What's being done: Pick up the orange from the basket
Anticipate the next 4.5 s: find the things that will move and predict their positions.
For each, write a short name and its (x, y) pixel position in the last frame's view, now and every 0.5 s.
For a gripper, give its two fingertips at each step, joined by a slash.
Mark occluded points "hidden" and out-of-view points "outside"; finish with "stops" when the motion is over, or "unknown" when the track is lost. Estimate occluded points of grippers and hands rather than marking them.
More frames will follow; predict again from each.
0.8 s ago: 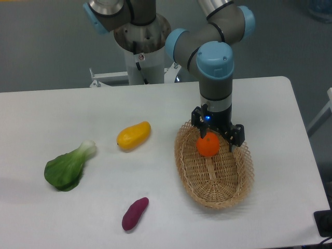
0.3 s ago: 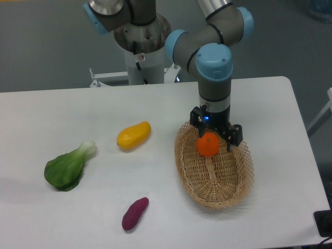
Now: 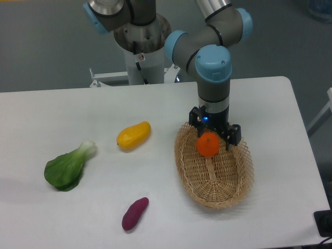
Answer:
orange: (208, 145) (208, 145) (208, 145) (208, 145) (209, 146) (212, 148) (208, 149) (205, 151) (202, 153) (201, 154)
gripper: (228, 148)/(202, 135) (224, 146)/(197, 138) (223, 145)/(197, 139) (220, 146)/(194, 139) (220, 146)/(194, 140) (219, 148)/(202, 143) (229, 155)/(209, 150) (217, 150)/(195, 145) (213, 154)/(190, 151) (212, 155)/(190, 152)

